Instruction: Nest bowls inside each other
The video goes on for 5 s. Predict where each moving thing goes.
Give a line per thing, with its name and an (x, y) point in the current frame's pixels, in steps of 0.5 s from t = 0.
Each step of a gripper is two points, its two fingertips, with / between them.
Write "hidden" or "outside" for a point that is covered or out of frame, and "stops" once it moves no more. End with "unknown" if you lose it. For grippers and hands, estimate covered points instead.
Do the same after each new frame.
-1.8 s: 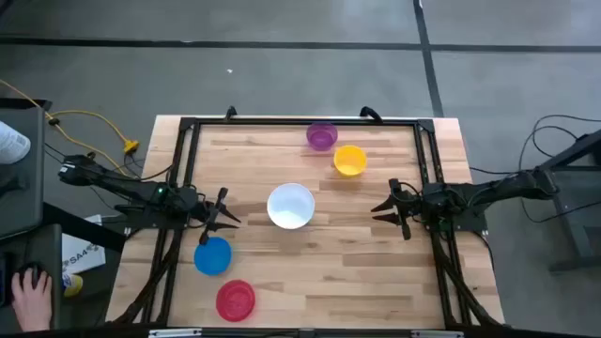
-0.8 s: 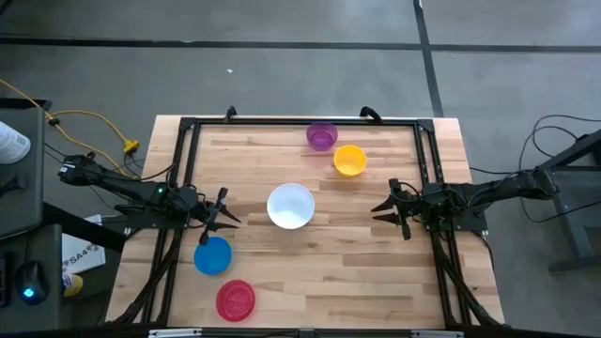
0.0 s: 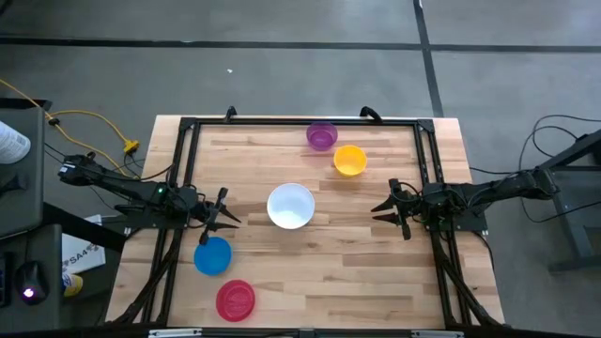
robot's left gripper: (241, 223)/(239, 228) (241, 223)/(239, 228) (244, 209)/(243, 215) (236, 211)/(235, 217) (225, 238)/(223, 242) stops

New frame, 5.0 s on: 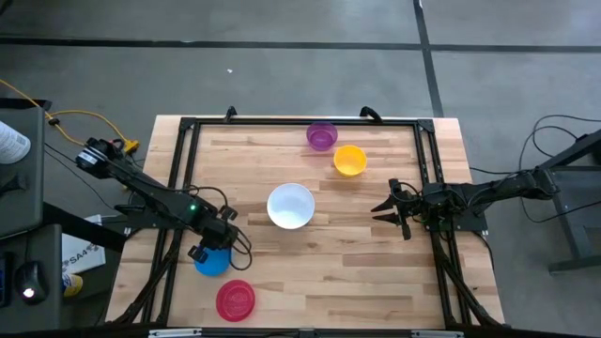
blue bowl: (212, 256) (212, 256) (211, 258) (209, 259) (209, 259) (215, 251) (224, 242) (246, 227) (260, 218) (273, 211) (282, 207)
robot's left gripper: (226, 239)/(223, 243) (226, 239)/(223, 243) (223, 243)/(223, 243) (223, 243)/(223, 243) (222, 245)/(222, 245) (224, 236)/(224, 236) (235, 225)/(235, 225) (257, 208)/(257, 208) (272, 199)/(272, 199) (284, 192)/(284, 192) (295, 191)/(295, 191)

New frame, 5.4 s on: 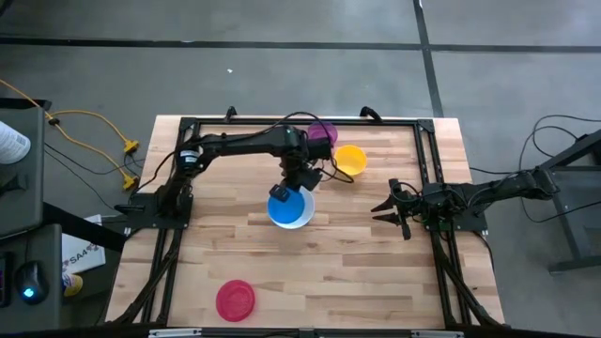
robot's left gripper: (297, 191)/(297, 191) (297, 192)/(297, 192) (298, 192)/(298, 192) (300, 192)/(300, 192) (305, 192)/(303, 194) (303, 188)/(301, 191) (299, 190)/(297, 193) (290, 202)/(288, 206) (275, 223)/(274, 227) (270, 229)/(269, 233) (262, 240)/(261, 244)

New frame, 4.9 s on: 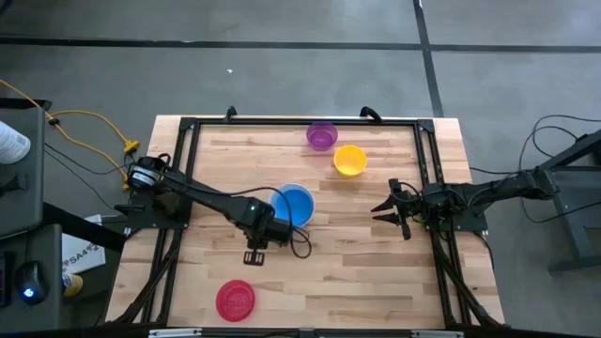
robot's left gripper: (263, 238)/(262, 242) (255, 247)/(255, 251) (239, 265)/(237, 269) (245, 270)/(244, 275) (244, 275)/(243, 279) (244, 279)/(243, 284) stops

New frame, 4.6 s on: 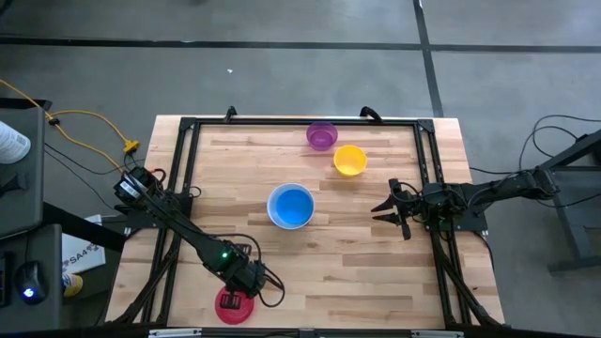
translucent pink bowl: (234, 303) (235, 303) (236, 303) (236, 301) (238, 289) (254, 261) (273, 230) (284, 212) (289, 206) (291, 204) (293, 203)
robot's left gripper: (244, 280)/(243, 285) (243, 282)/(243, 282) (243, 283)/(243, 283) (241, 282)/(241, 282) (245, 270)/(245, 270) (261, 244)/(261, 244) (274, 209)/(274, 209) (289, 193)/(289, 193) (292, 188)/(292, 188) (293, 186)/(293, 186) (296, 185)/(296, 185)

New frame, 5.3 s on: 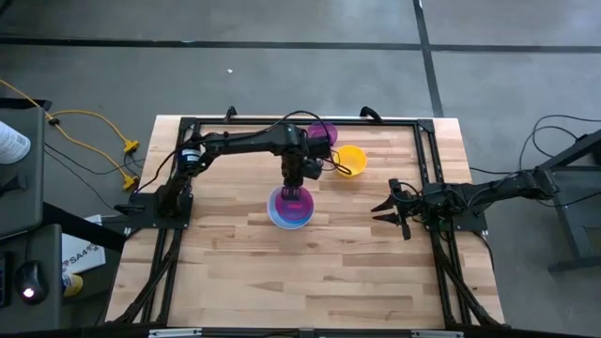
robot's left gripper: (295, 186)/(295, 186) (298, 187)/(298, 187) (297, 188)/(297, 188) (296, 189)/(296, 190) (297, 188)/(296, 192) (298, 188)/(298, 191) (288, 187)/(288, 191) (266, 195)/(266, 199) (250, 198)/(250, 201) (248, 200)/(247, 203) (252, 203)/(251, 207)

